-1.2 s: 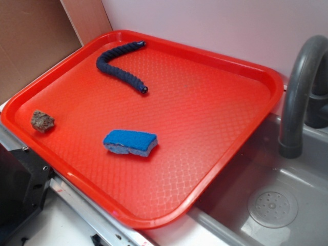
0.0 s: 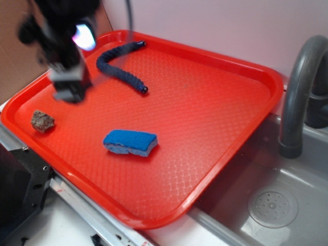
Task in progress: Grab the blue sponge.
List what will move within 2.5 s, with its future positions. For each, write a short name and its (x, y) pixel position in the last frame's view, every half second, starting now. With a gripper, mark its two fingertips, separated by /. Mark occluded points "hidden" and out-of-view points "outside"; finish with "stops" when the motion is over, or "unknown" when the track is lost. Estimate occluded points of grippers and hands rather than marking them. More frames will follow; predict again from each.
blue sponge: (130, 142) (130, 143) (130, 144) (129, 145) (102, 110) (75, 75)
robot's right gripper: (93, 54)/(83, 96) (135, 112)/(120, 150) (141, 134)/(122, 169) (140, 145)/(126, 174) (127, 132)/(119, 157) (65, 52)/(75, 73)

